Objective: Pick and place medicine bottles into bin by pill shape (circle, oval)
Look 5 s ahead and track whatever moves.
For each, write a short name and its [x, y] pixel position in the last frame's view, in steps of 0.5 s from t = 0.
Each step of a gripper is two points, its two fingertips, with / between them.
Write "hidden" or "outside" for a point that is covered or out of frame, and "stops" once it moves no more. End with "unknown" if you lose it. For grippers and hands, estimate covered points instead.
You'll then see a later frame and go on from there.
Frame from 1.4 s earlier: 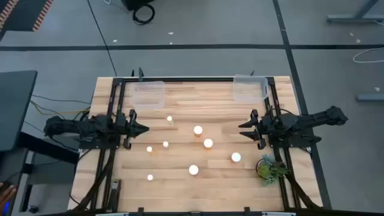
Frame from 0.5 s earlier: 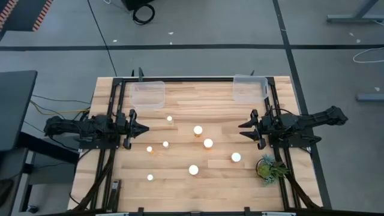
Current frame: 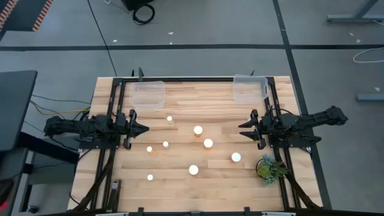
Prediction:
robot's left gripper: [149, 128]/[149, 129] [149, 130]/[149, 130] [149, 129]/[149, 129] [151, 129]/[151, 129] [159, 131]/[159, 132] [163, 129]/[164, 131] [165, 122]/[167, 125] [164, 121]/[168, 125] [164, 119]/[169, 124] [168, 120]/[173, 125] [170, 118]/[173, 122]

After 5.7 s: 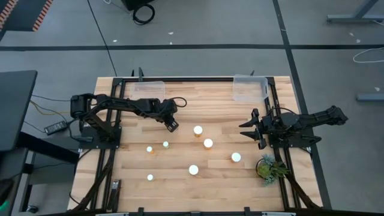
robot's left gripper: [170, 117]/[173, 120] [171, 115]/[173, 117] [166, 105]/[169, 108] [159, 96]/[162, 98] [153, 90]/[157, 92] [154, 91]/[158, 93] [155, 91]/[159, 92] [156, 90]/[160, 93] [155, 90]/[160, 93] [154, 89]/[161, 92] [155, 86]/[161, 90]

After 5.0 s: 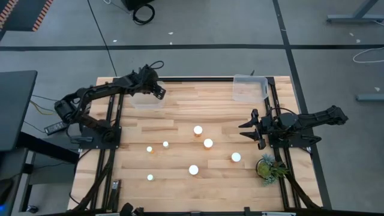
robot's left gripper: [155, 86]/[161, 90] [161, 95]/[165, 100] [160, 112]/[163, 118] [156, 128]/[159, 134] [144, 141]/[146, 148] [139, 147]/[142, 154] [141, 150]/[145, 158] [147, 146]/[150, 154] [149, 145]/[153, 153] stops

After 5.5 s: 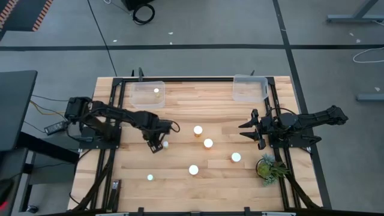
robot's left gripper: [152, 140]/[153, 143] [159, 121]/[161, 125] [156, 101]/[159, 105] [149, 91]/[151, 94] [144, 88]/[147, 90] [139, 91]/[143, 92] [140, 90]/[143, 91] [140, 93]/[144, 94] [139, 92]/[145, 94] [142, 85]/[148, 88] [157, 100]/[161, 106]

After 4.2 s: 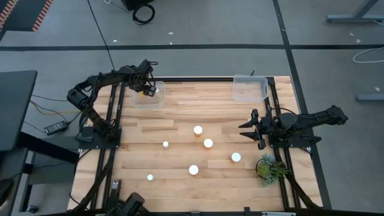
robot's left gripper: [139, 89]/[146, 92] [146, 86]/[152, 90] [162, 109]/[165, 115] [160, 127]/[162, 135] [158, 139]/[159, 148] [165, 140]/[166, 149] [166, 142]/[166, 148] [165, 139]/[165, 143] [157, 118]/[158, 122] [152, 98]/[154, 101] [146, 92]/[149, 96]

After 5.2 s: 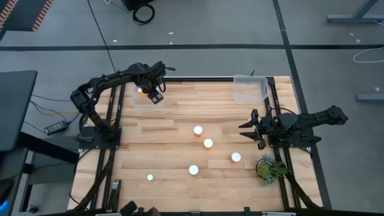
robot's left gripper: [150, 92]/[152, 96] [151, 98]/[153, 100] [152, 98]/[155, 102] [152, 92]/[156, 97] [156, 104]/[159, 110] [170, 130]/[172, 137] [165, 154]/[167, 160] [138, 173]/[143, 179] [140, 181]/[145, 187] [142, 181]/[146, 187] [135, 186]/[139, 192]

